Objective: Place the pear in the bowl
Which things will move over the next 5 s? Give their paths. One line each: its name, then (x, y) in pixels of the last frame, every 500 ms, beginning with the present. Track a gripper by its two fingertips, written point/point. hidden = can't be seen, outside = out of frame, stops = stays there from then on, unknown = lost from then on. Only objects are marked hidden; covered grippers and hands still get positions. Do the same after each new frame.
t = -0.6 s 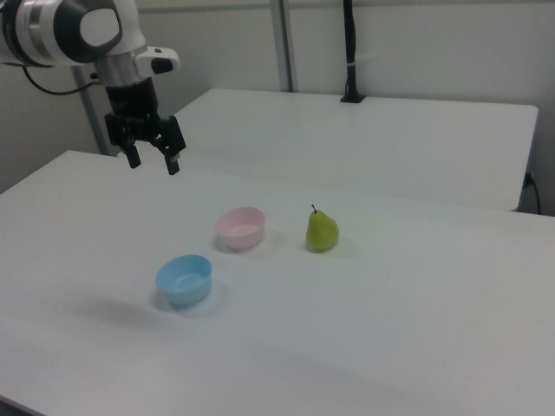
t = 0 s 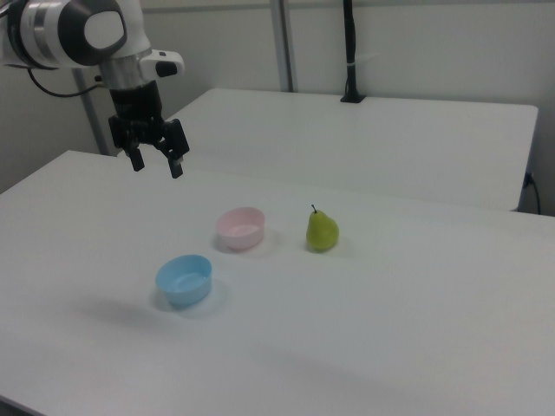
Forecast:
green pear: (322, 231) (322, 231) (322, 231) (322, 231) (322, 231) (322, 229) (324, 220) (326, 212) (307, 201) (272, 189) (250, 196)
gripper: (178, 175)/(143, 169) (188, 176)/(153, 170) (251, 186)/(218, 177) (312, 204)/(281, 194) (331, 216)/(301, 206) (336, 235)/(306, 225) (336, 238)/(312, 230) (338, 232)/(315, 224) (334, 204)/(311, 197) (286, 191)/(264, 185) (253, 202)/(232, 197)

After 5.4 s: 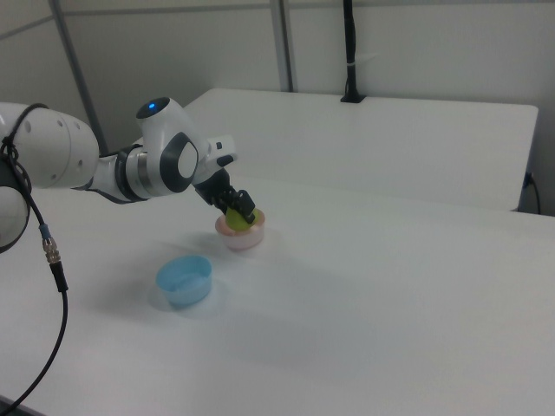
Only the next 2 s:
gripper: (251, 219)/(231, 214) (253, 219)/(226, 212) (247, 194)/(220, 188) (226, 178)/(200, 171) (197, 169)/(167, 163)

